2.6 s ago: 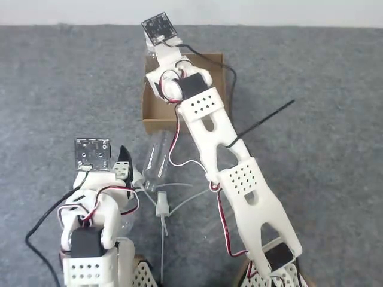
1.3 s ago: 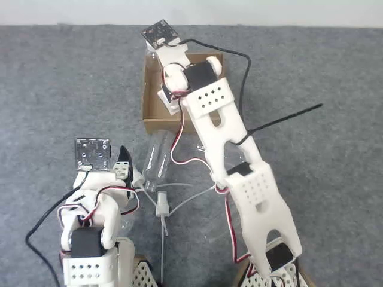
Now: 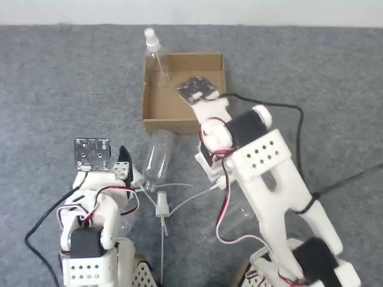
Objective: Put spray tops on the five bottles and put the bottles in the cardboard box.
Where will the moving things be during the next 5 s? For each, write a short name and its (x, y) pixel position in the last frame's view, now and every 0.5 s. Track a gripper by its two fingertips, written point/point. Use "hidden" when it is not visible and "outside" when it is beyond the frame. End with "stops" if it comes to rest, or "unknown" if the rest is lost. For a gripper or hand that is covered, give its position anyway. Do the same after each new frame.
clear plastic bottle: (230, 221) (230, 221) (232, 224) (234, 228) (236, 231) (238, 228) (252, 211) (265, 199) (271, 197) (270, 195) hidden
right gripper: (205, 149)/(229, 138) (217, 175)/(243, 171) (218, 186)/(244, 183) (219, 198)/(245, 196) (220, 209)/(247, 208) (226, 207)/(252, 205) (240, 196)/(265, 190) (252, 190)/(274, 180) (257, 194)/(276, 178) (258, 198)/(275, 180) (253, 200)/(269, 182)

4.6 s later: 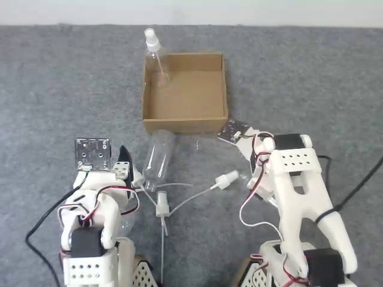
clear plastic bottle: (269, 195) hidden hidden hidden (271, 204) hidden hidden (262, 169) (266, 168) (279, 168) (286, 169)
left gripper: (101, 149)/(123, 145) (101, 149)/(122, 145) (101, 149)/(123, 145) (101, 149)/(123, 145) (101, 149)/(123, 145) (101, 149)/(123, 145) (101, 150)/(123, 146) (101, 150)/(123, 146) (102, 151)/(124, 147) (109, 138)/(122, 137) (126, 130)/(137, 132)
right gripper: (257, 199)/(274, 181) (252, 201)/(268, 182) (248, 202)/(263, 184) (249, 202)/(264, 183) (252, 204)/(266, 185) (251, 196)/(267, 177) (249, 181)/(269, 167) (248, 167)/(273, 160) (253, 165)/(279, 160) (265, 162)/(292, 161) (272, 161)/(299, 163)

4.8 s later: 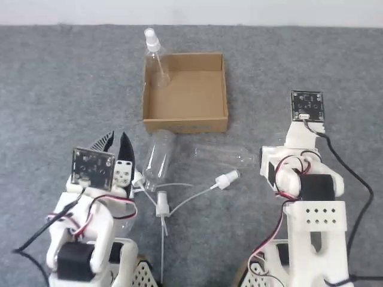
clear plastic bottle: (283, 169) (290, 169) (309, 171) (314, 171) stops
left gripper: (114, 131)/(124, 132) (145, 129)/(156, 133) (193, 146)/(202, 153) (219, 161)/(228, 171) (221, 169)/(230, 180) (221, 169)/(230, 180) (220, 167)/(230, 179) (219, 165)/(230, 177) (219, 169)/(230, 180) (222, 169)/(229, 177) (222, 165)/(229, 173)
right gripper: (269, 161)/(296, 162) (276, 161)/(303, 164) (298, 159)/(323, 168) (305, 158)/(329, 169) stops

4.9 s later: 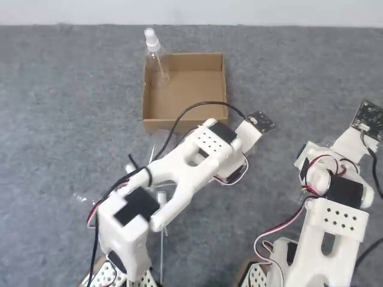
clear plastic bottle: (314, 170) (311, 169) (290, 167) (279, 170) (268, 168) (257, 166) (246, 164) (226, 169) (211, 173) (206, 173) (204, 176)
white spray top with tube: hidden hidden (193, 158) (168, 143) (154, 137) (140, 131) (127, 124) (116, 124) (131, 129) (155, 136) (157, 137)
left gripper: (223, 167)/(230, 175) (217, 159)/(224, 166) (196, 142)/(205, 148) (172, 129)/(186, 133) (154, 122)/(171, 125) (135, 116)/(156, 117) (116, 109)/(141, 108) (98, 116)/(127, 108) (115, 120)/(145, 115) (142, 124)/(171, 126) (145, 123)/(173, 126)
right gripper: (305, 158)/(330, 169) (301, 154)/(326, 165) (278, 146)/(305, 152) (260, 148)/(289, 152) (249, 150)/(278, 150) (237, 153)/(266, 148) (225, 156)/(255, 146) (205, 165)/(232, 151) (190, 171)/(213, 153) (186, 172)/(209, 152) (183, 175)/(205, 154)

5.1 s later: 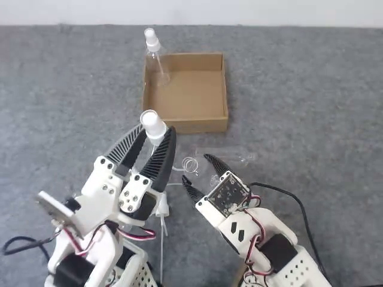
clear plastic bottle: (203, 176) (201, 179) (200, 180) (202, 178) (207, 170) (205, 168) (201, 167) (199, 167) (197, 167) stops
white spray top with tube: (157, 138) (162, 139) (167, 141) (175, 144) (191, 151) (191, 152) (187, 152) (186, 151) (183, 151) (182, 154) (183, 157)
left gripper: (145, 123)/(174, 126) (154, 124)/(179, 127) (160, 125)/(183, 129) (168, 128)/(190, 133) (182, 136)/(204, 144) (178, 138)/(201, 145) (170, 139)/(199, 148) (162, 138)/(198, 152) (156, 135)/(189, 147) (162, 136)/(185, 145) (168, 139)/(184, 146)
right gripper: (183, 175)/(204, 154) (179, 179)/(200, 157) (178, 180)/(198, 158) (180, 178)/(201, 157) (187, 172)/(210, 151) (184, 169)/(207, 147) (179, 167)/(202, 146) (177, 166)/(201, 145) (173, 168)/(197, 146) (171, 172)/(193, 148) (170, 175)/(191, 150)

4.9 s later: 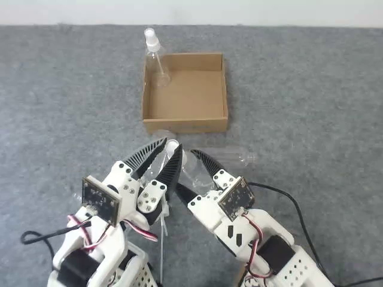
clear plastic bottle: (195, 169) (195, 168) (195, 166) (194, 164) (206, 161) (212, 164) (214, 167) (219, 152) (194, 117) (169, 88) (158, 75)
white spray top with tube: (182, 156) (187, 159) (191, 161) (190, 162) (200, 157) (206, 157) (208, 160) (215, 144) (189, 107) (164, 77) (153, 63)
left gripper: (166, 138)/(181, 143) (175, 145)/(194, 157) (183, 153)/(206, 170) (174, 152)/(200, 168) (160, 145)/(189, 159) (116, 124)/(147, 126) (98, 129)/(124, 123) (89, 133)/(114, 124) stops
right gripper: (169, 176)/(190, 150) (171, 172)/(193, 149) (173, 169)/(195, 147) (175, 167)/(197, 148) (185, 160)/(208, 143) (191, 161)/(214, 145) (193, 164)/(216, 149) (194, 144)/(223, 127) (171, 111)/(199, 95) (149, 84)/(176, 70) (140, 70)/(167, 60)

